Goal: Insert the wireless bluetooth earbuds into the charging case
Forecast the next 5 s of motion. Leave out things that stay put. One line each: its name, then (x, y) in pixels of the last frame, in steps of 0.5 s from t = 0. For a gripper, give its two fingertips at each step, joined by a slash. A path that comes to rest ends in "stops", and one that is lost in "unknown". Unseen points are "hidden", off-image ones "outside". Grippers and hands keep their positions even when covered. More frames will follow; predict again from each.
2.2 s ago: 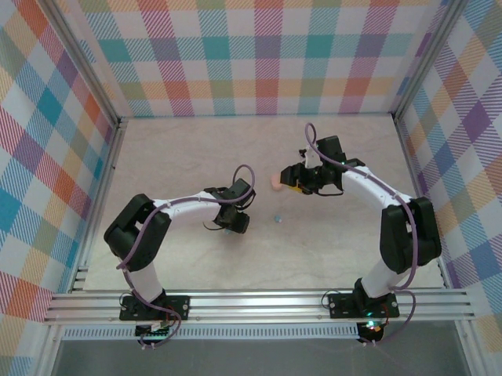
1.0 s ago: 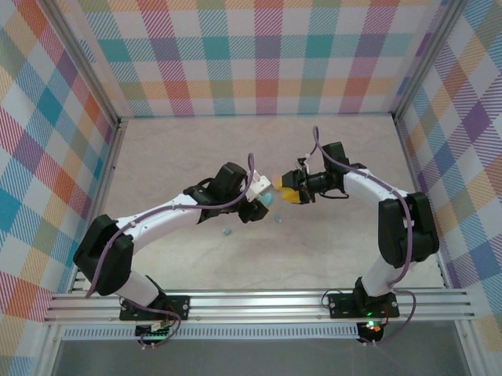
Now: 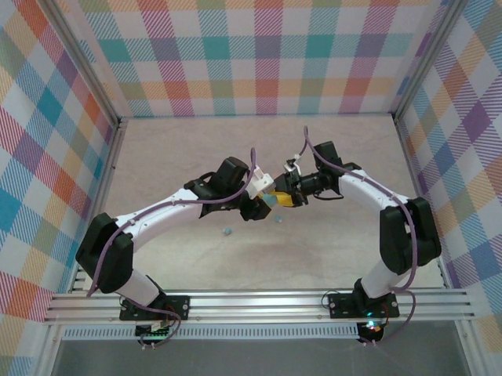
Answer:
light blue charging case: (268, 200) (266, 198) (263, 190) (267, 182) (269, 170) (270, 161) (270, 159) (271, 159) (268, 164) (260, 171) (257, 176)
robot's left gripper: (264, 202)/(270, 210) (264, 202)/(269, 210) (259, 189)/(269, 201) (239, 180)/(252, 190) (252, 171)/(260, 184) (263, 158)/(270, 171) (266, 160)/(271, 169) (267, 161)/(271, 167) (264, 166)/(267, 172) (253, 175)/(257, 182) (250, 179)/(254, 185)
robot's right gripper: (268, 193)/(273, 201) (266, 199)/(269, 203) (264, 190)/(267, 194) (268, 179)/(270, 184) (273, 162)/(274, 167) (272, 158)/(272, 164) (272, 157)/(272, 163) (271, 155)/(271, 164) (278, 152)/(281, 164) (277, 168)/(286, 164) (271, 185)/(279, 171)

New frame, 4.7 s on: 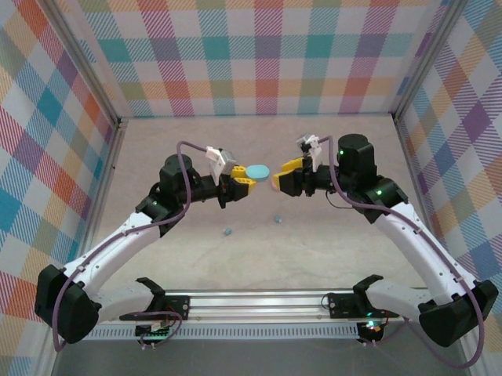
light blue charging case: (257, 173) (256, 177) (256, 178) (256, 178) (255, 177) (254, 175) (254, 176) (254, 176) (253, 177) (248, 183) (240, 191)
robot's left gripper: (251, 175)/(255, 182) (250, 180)/(254, 186) (249, 180)/(253, 186) (249, 180)/(253, 186) (249, 180)/(253, 186) (249, 179)/(252, 185) (248, 179)/(252, 185) (250, 183)/(253, 189) (248, 184)/(252, 189) (244, 194)/(248, 198) (235, 199)/(239, 203)
robot's right gripper: (274, 178)/(282, 169) (269, 186)/(276, 171) (265, 187)/(271, 173) (261, 183)/(268, 170) (260, 184)/(266, 171) (259, 182)/(265, 169) (259, 173)/(266, 160) (259, 166)/(268, 154) (258, 166)/(267, 157) (275, 161)/(289, 157) (288, 194)/(300, 193)

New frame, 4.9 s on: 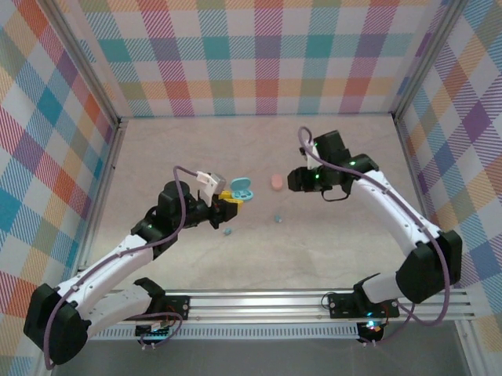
light blue charging case: (242, 190) (234, 194) (232, 196) (230, 197) (230, 197) (230, 197) (230, 197) (229, 197) (230, 198) (232, 199) (234, 198)
light blue earbud: (278, 219) (278, 219) (278, 219) (278, 219) (278, 219) hidden hidden hidden (264, 192) (255, 194) (244, 199)
robot's left gripper: (236, 198)/(241, 202) (229, 202)/(234, 207) (226, 204)/(231, 209) (225, 206)/(230, 210) (225, 206)/(230, 210) (225, 206)/(230, 210) (225, 206)/(230, 210) (225, 206)/(230, 210) (225, 206)/(230, 211) (227, 206)/(232, 211) (230, 206)/(234, 212)
robot's right gripper: (290, 184)/(301, 183) (275, 220)/(286, 217) (270, 224)/(278, 221) (271, 217)/(278, 214) (272, 218)/(278, 216) (274, 222)/(280, 219) (274, 222)/(279, 220) (274, 210)/(278, 209) (267, 197)/(270, 196) (255, 199)/(257, 196) (244, 202)/(245, 199)

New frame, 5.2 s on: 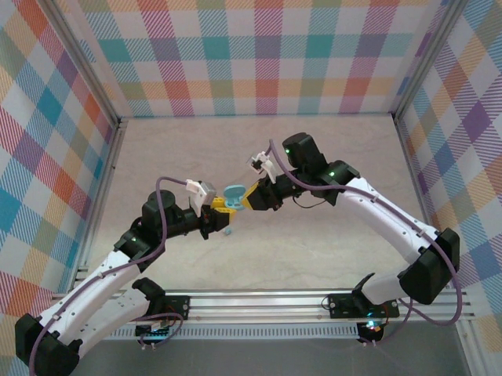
light blue charging case: (235, 197) (235, 196) (236, 196) (236, 197) (236, 196) (233, 194) (227, 191) (216, 193) (203, 196) (196, 198) (195, 198)
light blue earbud: (241, 201) (241, 200) (241, 201) (241, 202) (240, 203) (238, 201) (233, 197) (223, 197) (210, 200) (204, 201) (203, 201)
robot's left gripper: (230, 205)/(234, 211) (231, 204)/(235, 209) (231, 204)/(235, 210) (231, 204)/(235, 210) (231, 204)/(235, 210) (231, 204)/(235, 209) (225, 200)/(230, 206) (212, 202)/(218, 206) (199, 207)/(206, 211) (193, 208)/(200, 212) (192, 207)/(199, 212)
robot's right gripper: (243, 203)/(244, 200) (243, 201)/(245, 198) (242, 201)/(244, 198) (243, 204)/(245, 200) (243, 203)/(246, 196) (244, 195)/(248, 188) (250, 191)/(256, 184) (262, 185)/(271, 183) (252, 197)/(260, 197) (228, 225)/(236, 224) (227, 238)/(236, 237)

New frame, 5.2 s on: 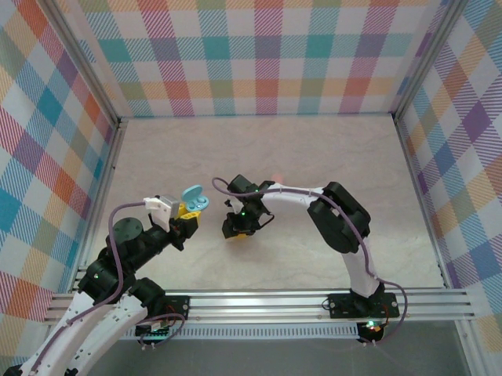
light blue charging case: (195, 198) (195, 199) (195, 200) (195, 200) (195, 200) (194, 201) (194, 201) (194, 201) (194, 201) (200, 198) (207, 193)
light blue earbud: (202, 201) (202, 202) (202, 203) (202, 203) (202, 203) (202, 204) (201, 204) (201, 204) (201, 204) (207, 201) (214, 196)
robot's left gripper: (192, 207)/(199, 212) (191, 208)/(198, 212) (191, 209)/(198, 213) (191, 209)/(198, 214) (191, 209)/(198, 213) (191, 210)/(197, 214) (190, 211)/(197, 215) (190, 211)/(197, 215) (190, 211)/(197, 215) (192, 208)/(199, 213) (201, 201)/(207, 206)
robot's right gripper: (226, 238)/(235, 237) (220, 235)/(229, 234) (215, 226)/(223, 224) (216, 227)/(224, 225) (218, 230)/(226, 227) (218, 230)/(225, 227) (216, 230)/(225, 227) (218, 229)/(225, 227) (220, 229)/(225, 227) (235, 212)/(240, 211) (252, 190)/(257, 189)

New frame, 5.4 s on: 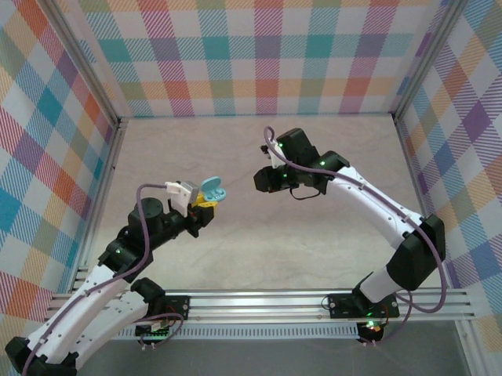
light blue charging case: (213, 190) (221, 183) (224, 181) (214, 187) (197, 195) (183, 201) (182, 202) (181, 202) (183, 203) stops
light blue earbud: (220, 193) (228, 187) (231, 185) (221, 190) (204, 198) (190, 205) (188, 205) (188, 205) (190, 206) stops
light blue earbud: hidden (235, 232) (225, 239) (219, 244) hidden hidden hidden hidden hidden hidden (223, 233)
robot's left gripper: (209, 199)/(215, 203) (217, 193)/(223, 197) (222, 190)/(228, 195) (212, 194)/(218, 199) (189, 204)/(196, 209) (180, 211)/(188, 215) stops
robot's right gripper: (256, 183)/(261, 182) (259, 179)/(265, 177) (261, 179)/(266, 178) (258, 197)/(265, 196) (228, 239)/(237, 237) (220, 247)/(229, 242) (220, 248)/(230, 242) (216, 248)/(227, 242) (225, 238)/(235, 232) (243, 211)/(253, 207) (222, 232)/(232, 228)

